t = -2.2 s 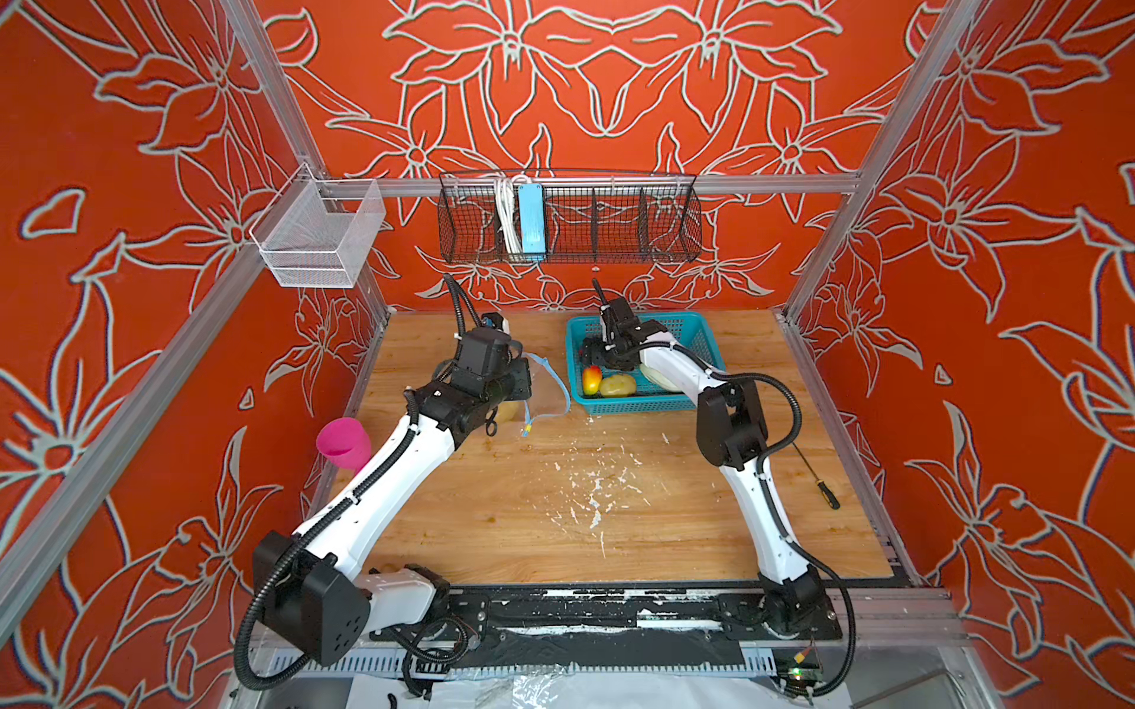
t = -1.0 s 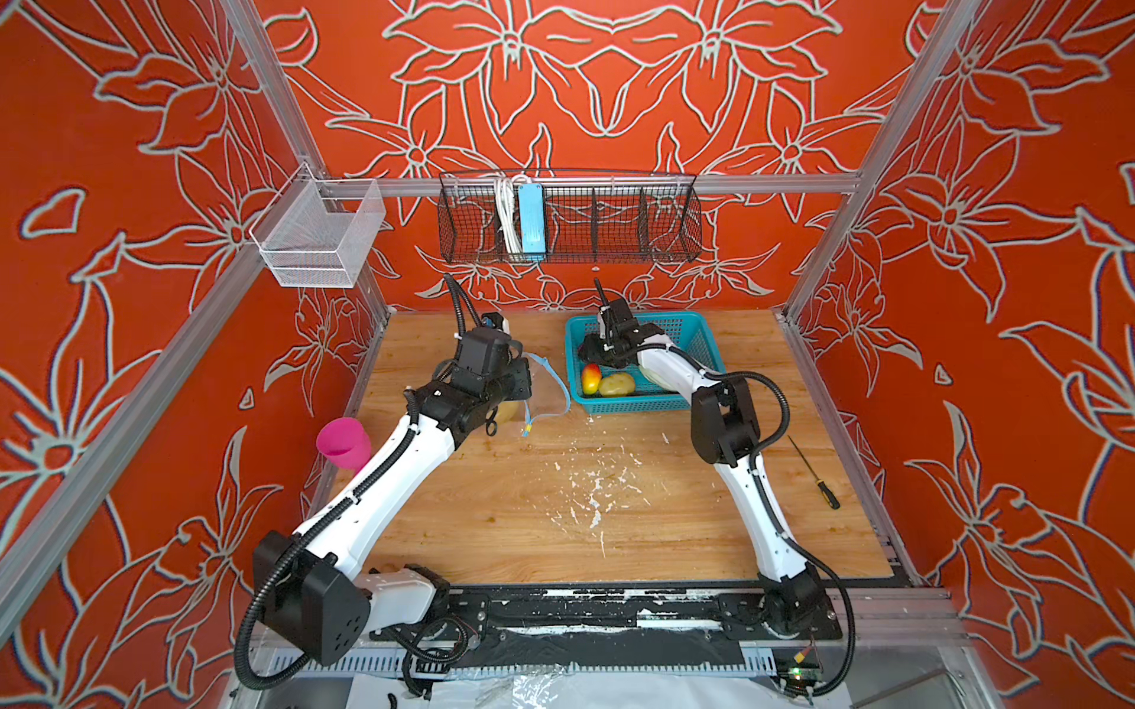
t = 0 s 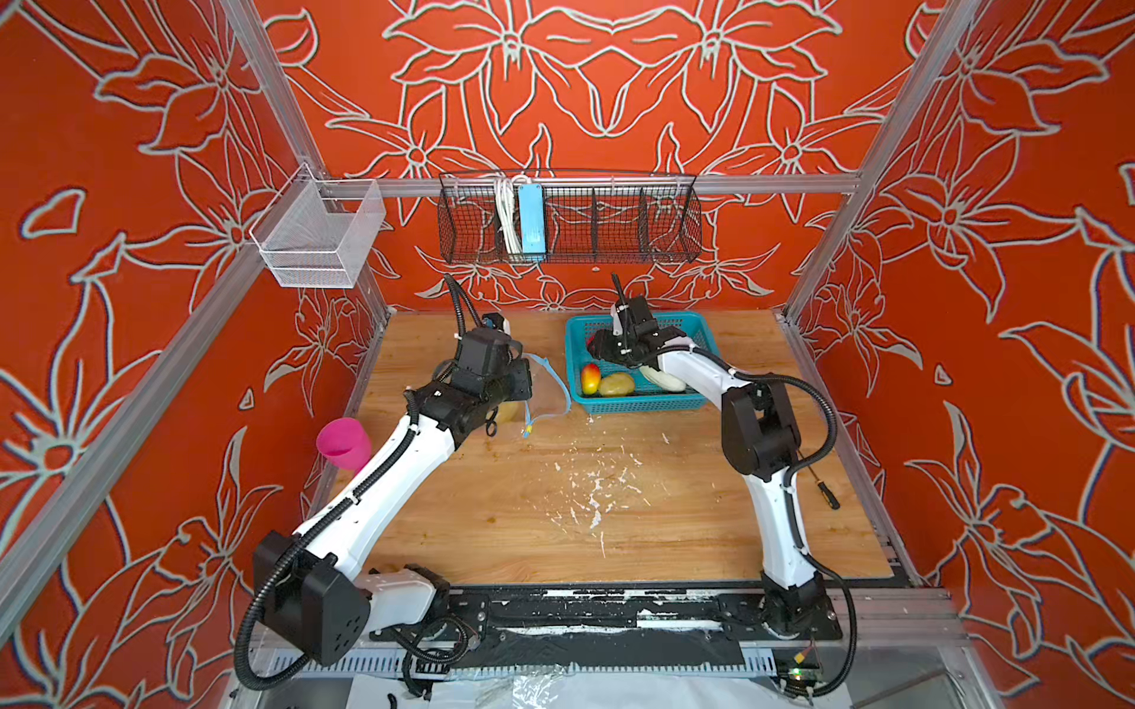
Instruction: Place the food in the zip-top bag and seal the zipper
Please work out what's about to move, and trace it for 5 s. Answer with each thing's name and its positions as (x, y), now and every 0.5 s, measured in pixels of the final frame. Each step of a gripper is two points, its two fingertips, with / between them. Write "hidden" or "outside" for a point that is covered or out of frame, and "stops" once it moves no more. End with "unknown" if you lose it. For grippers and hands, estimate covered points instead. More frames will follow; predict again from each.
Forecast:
round red fruit: (601, 347) (609, 351) (614, 353) (617, 353) (606, 359) (594, 365) (576, 375) (559, 385) (537, 397) (510, 409) (514, 409)
right gripper: (591, 354)/(594, 337) (599, 358)/(603, 342) (607, 362)/(613, 344) (614, 363)/(621, 344) (600, 370)/(609, 351) (587, 376)/(598, 358) (569, 387)/(578, 368) (550, 397)/(558, 378) (532, 406)/(538, 386) (522, 408)/(524, 385) (532, 414)/(533, 387)

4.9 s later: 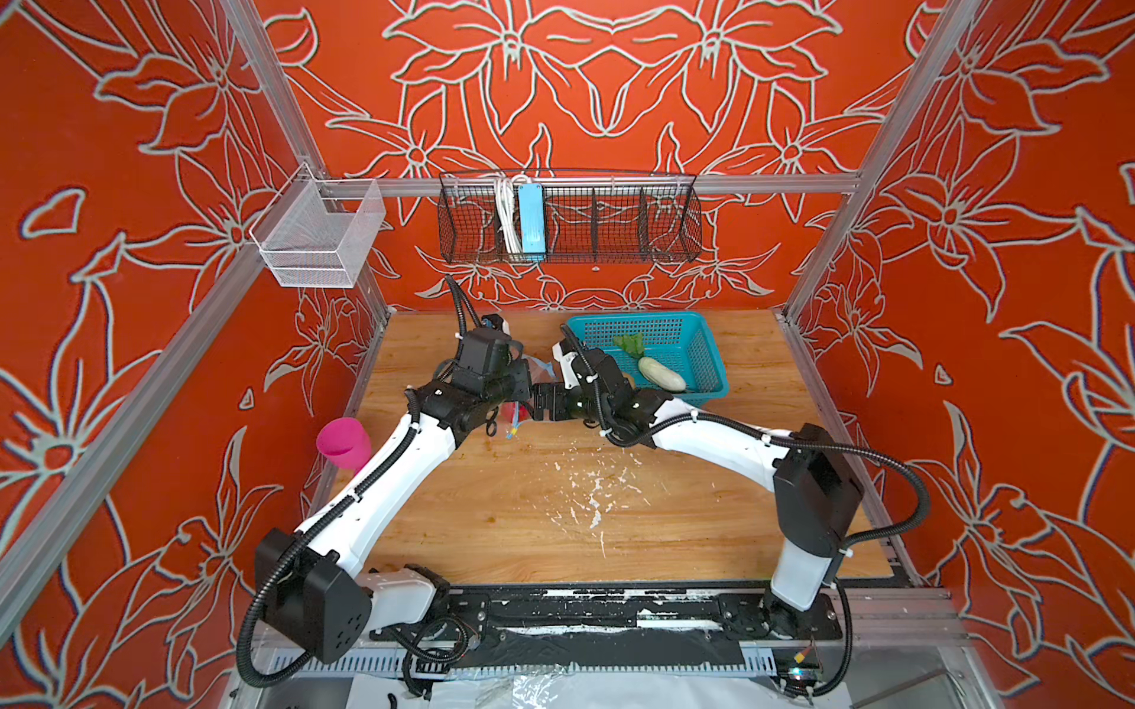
right gripper: (530, 415)/(532, 386) (539, 413)/(539, 392) (564, 406)/(562, 384) (588, 394)/(586, 370) (602, 379)/(600, 355) (602, 378)/(601, 354) (608, 380)/(605, 357) (621, 376)/(617, 353) (628, 372)/(626, 350) (631, 373)/(630, 350) (632, 375)/(636, 353)

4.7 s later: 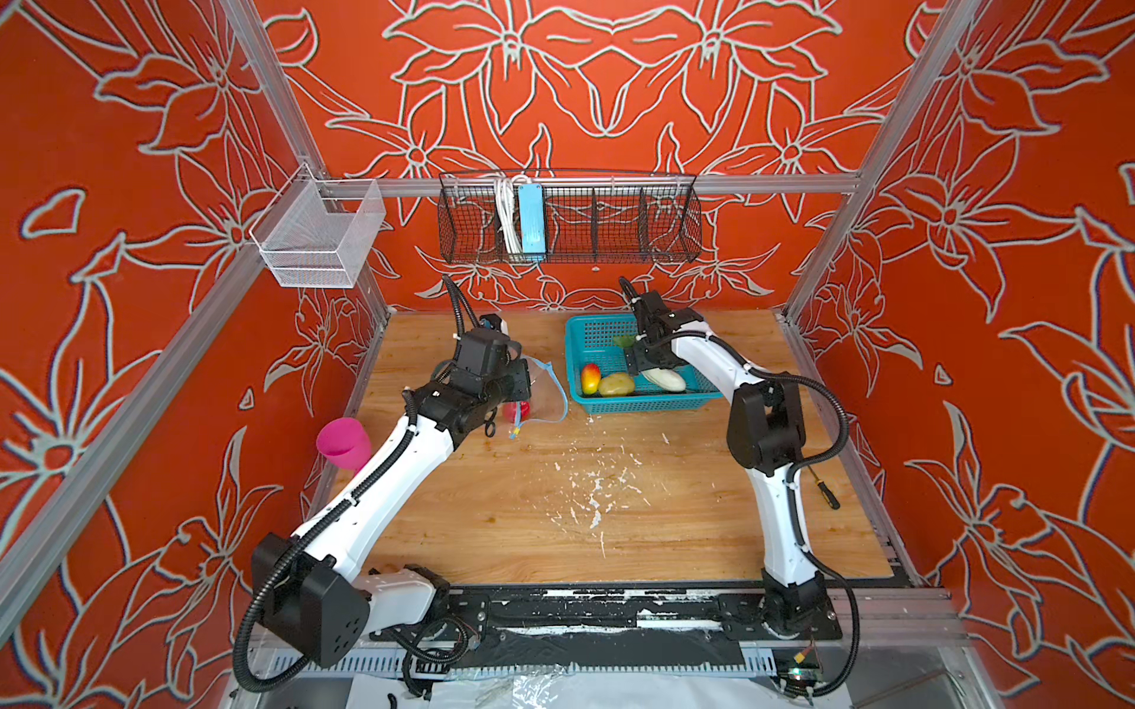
white radish with green leaves: (653, 367) (656, 370) (656, 370) (655, 368) (653, 366) (652, 359) (652, 349) (651, 339) (645, 333) (608, 326) (592, 301)
right gripper: (631, 374)/(630, 351) (633, 376)/(640, 354) (637, 372)/(646, 356) (638, 368)/(650, 356) (640, 365)/(654, 356) (640, 358)/(654, 349) (639, 348)/(651, 338) (638, 339)/(647, 326) (631, 333)/(644, 323) (594, 326)/(605, 317) (575, 302)/(586, 294)

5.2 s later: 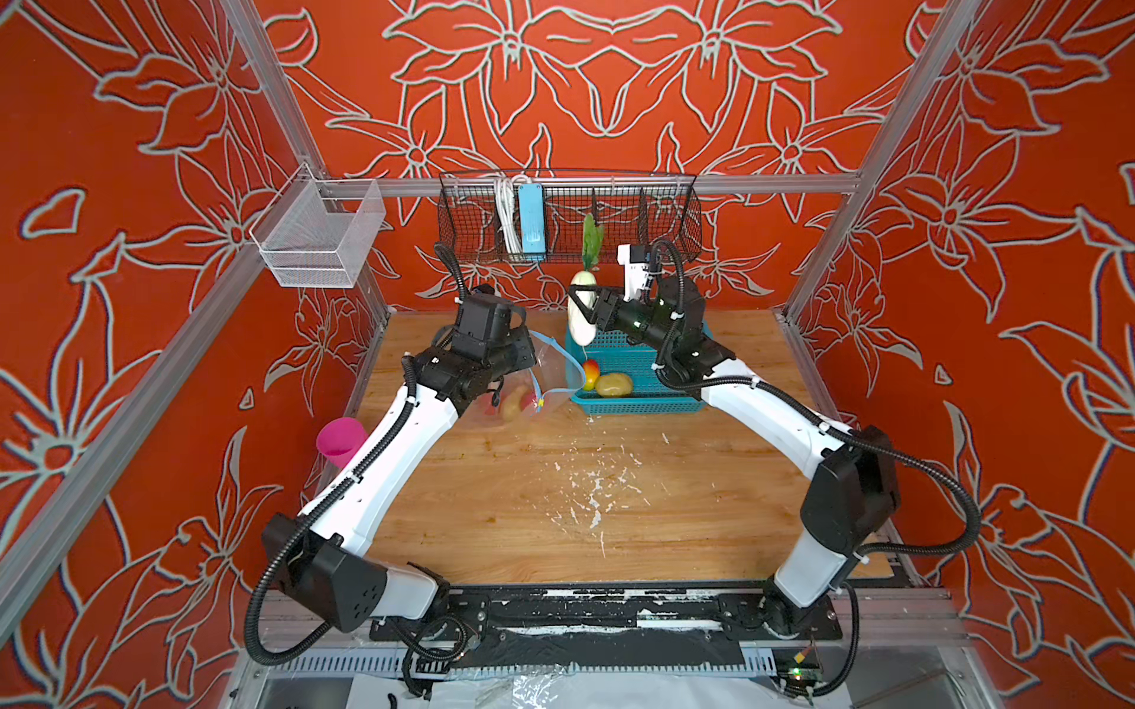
clear zip-top bag: (525, 379) (530, 378) (534, 379) (526, 379) (521, 377) (527, 379) (527, 378) (527, 378) (527, 376) (523, 369) (508, 351)
white radish with green leaves: (585, 291) (573, 291) (557, 292) (549, 301) (547, 311) (540, 328) (529, 362) (518, 397) (517, 397) (512, 394) (496, 378)
left gripper: (525, 330)/(528, 333) (527, 321)/(530, 324) (527, 316)/(530, 319) (519, 310)/(523, 313) (513, 308)/(516, 312) (510, 309)/(514, 313) (509, 310)/(512, 314) (507, 312)/(511, 316) (505, 311)/(509, 315) (496, 306)/(500, 309) (487, 292)/(490, 296)
right gripper: (567, 292)/(578, 285) (557, 294)/(566, 287) (541, 296)/(550, 289) (533, 308)/(540, 301) (531, 316)/(538, 310) (529, 323)/(535, 314) (532, 337)/(529, 319) (534, 351)/(523, 324) (544, 348)/(532, 322) (573, 340)/(560, 313) (603, 349)/(594, 325)

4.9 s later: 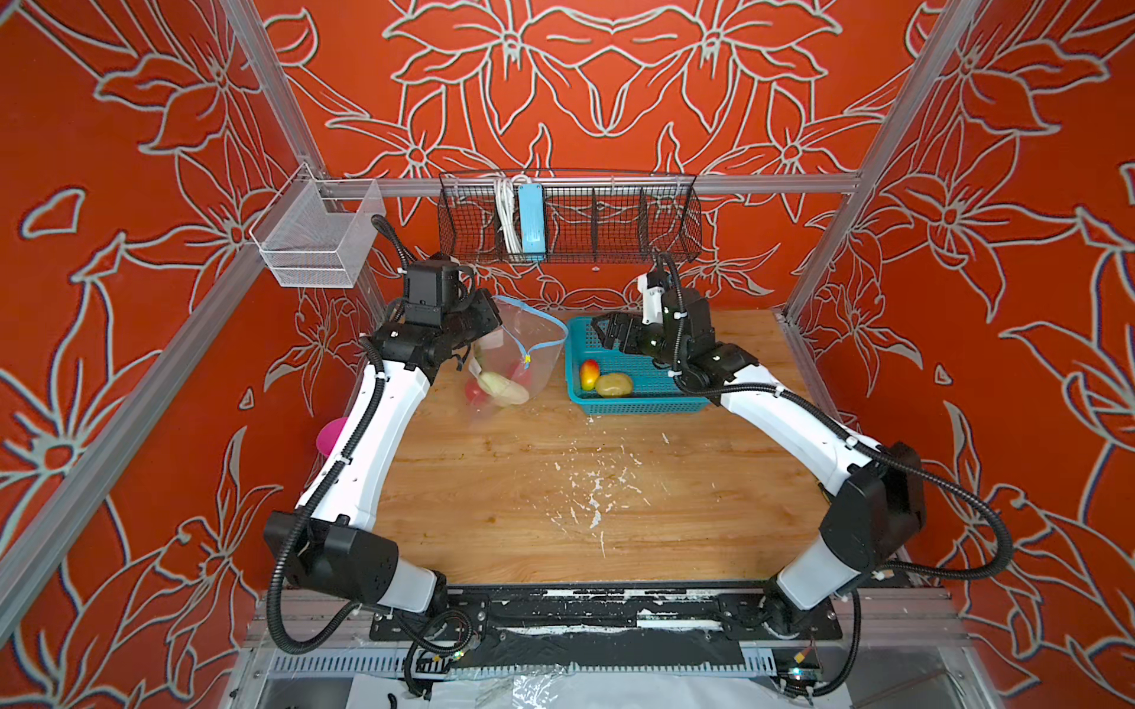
round red fruit: (477, 392) (473, 379) (472, 390) (475, 391) (508, 381) stops
left gripper: (488, 294)/(491, 298) (485, 288)/(488, 292) (486, 301)/(490, 305) (489, 316)/(493, 319) (495, 334)/(499, 337) stops
right gripper: (601, 344)/(592, 319) (607, 366)/(601, 345) (612, 376)/(607, 356) (615, 384)/(612, 363) (615, 390)/(614, 369) (614, 389)/(612, 368) (612, 386)/(606, 366) (619, 383)/(603, 369) (620, 382)/(599, 368) stops

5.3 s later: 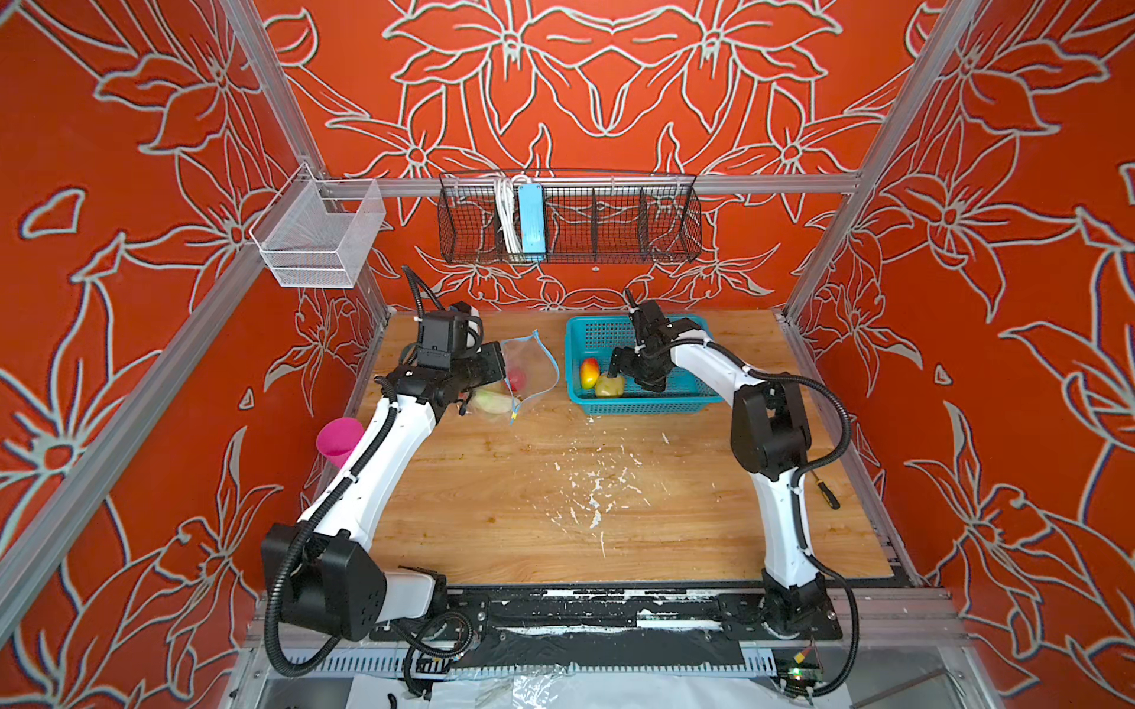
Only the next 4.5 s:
yellow-brown potato: (610, 385) (610, 386) (610, 386) (609, 386) (608, 385) (608, 378) (608, 369) (610, 363) (612, 360) (598, 364)
right gripper: (630, 385)/(608, 372) (627, 388)/(606, 374) (624, 392)/(603, 376) (622, 391)/(600, 376) (620, 389)/(599, 374) (619, 383)/(599, 367) (619, 372)/(600, 356) (621, 366)/(603, 349) (622, 362)/(605, 345) (608, 368)/(589, 349)

